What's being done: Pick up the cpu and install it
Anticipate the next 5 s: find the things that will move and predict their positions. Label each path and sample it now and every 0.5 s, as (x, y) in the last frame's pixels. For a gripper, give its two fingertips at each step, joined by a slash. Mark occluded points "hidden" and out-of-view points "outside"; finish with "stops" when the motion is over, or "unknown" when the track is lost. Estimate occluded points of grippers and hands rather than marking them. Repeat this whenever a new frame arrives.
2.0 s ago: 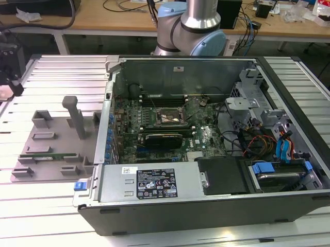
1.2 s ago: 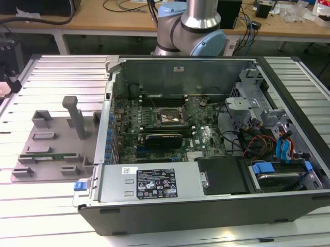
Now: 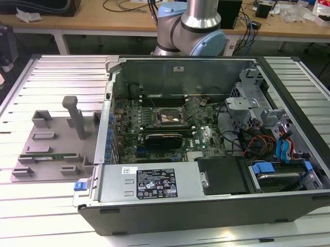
gripper: (15, 86)/outside (12, 81)/outside (10, 78)/outside (8, 76)/outside (6, 73)/outside (3, 68)/outside (0, 64)/outside outside outside outside outside

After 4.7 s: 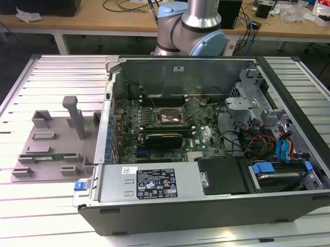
silver square CPU: hidden hidden hidden hidden hidden hidden (0, 62) (3, 62) (6, 63) (9, 63) (13, 63)
gripper: outside outside (1, 55)/outside (7, 58)/outside (12, 65)/outside (15, 69)/outside (18, 69)/outside (22, 69)/outside (26, 69)/(1, 70) (31, 69)/(6, 70) (35, 69)/(10, 70)

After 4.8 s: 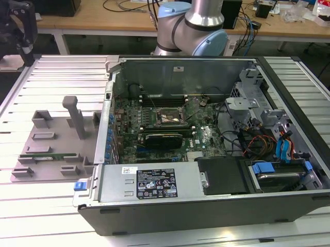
silver square CPU: (11, 63) (16, 63) (21, 63) (24, 63) (31, 63) (37, 63) (43, 63) (50, 64) (57, 64) (65, 64) (72, 64)
gripper: (33, 69)/(8, 70) (39, 69)/(14, 70) (43, 69)/(19, 70) (47, 69)/(22, 70) (52, 69)/(28, 70) (57, 69)/(32, 70) (63, 69)/(39, 70) (73, 69)/(49, 70) (79, 69)/(55, 70) (84, 69)/(60, 70) (89, 70)/(66, 71)

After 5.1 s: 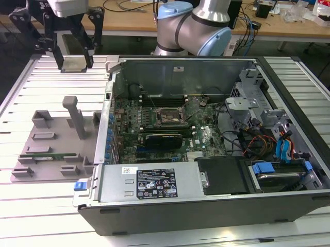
silver square CPU: (74, 64) (76, 65) (79, 65) (81, 65) (83, 66) (84, 66) (86, 66) (87, 67) (88, 68) (90, 68) (95, 70)
gripper: (90, 70)/(67, 71) (93, 70)/(70, 71) (96, 70)/(73, 71) (98, 70)/(74, 71) (98, 71)/(75, 72) (99, 71)/(76, 72) (102, 72)/(79, 73) (103, 72)/(80, 73) (104, 72)/(81, 74) (105, 73)/(82, 74) (106, 74)/(84, 75)

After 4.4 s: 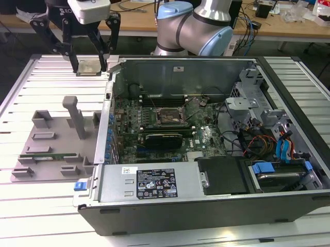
silver square CPU: (89, 68) (94, 70) (98, 71) (103, 73) (107, 74) (111, 76) (115, 78) (116, 79) (117, 80) (119, 82) (120, 83)
gripper: (105, 73)/(82, 74) (106, 74)/(83, 75) (109, 76)/(86, 77) (116, 78)/(94, 78) (122, 79)/(100, 80) (125, 80)/(104, 81) (127, 82)/(106, 83) (128, 83)/(108, 84) (129, 84)/(109, 85) (131, 86)/(110, 87) (132, 87)/(112, 88)

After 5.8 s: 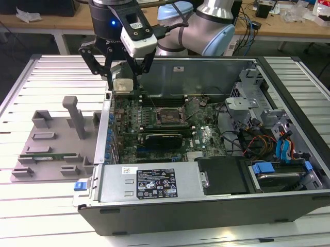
silver square CPU: (123, 86) (125, 88) (126, 90) (127, 91) (129, 94) (130, 95) (135, 94) (142, 95) (147, 96) (152, 97) (156, 97)
gripper: (135, 90)/(115, 91) (136, 91)/(116, 92) (137, 93)/(117, 94) (138, 95)/(118, 96) (139, 96)/(120, 97) (141, 98)/(122, 99) (144, 97)/(126, 98) (151, 98)/(134, 98) (157, 98)/(139, 99) (161, 99)/(143, 99) (165, 99)/(148, 100)

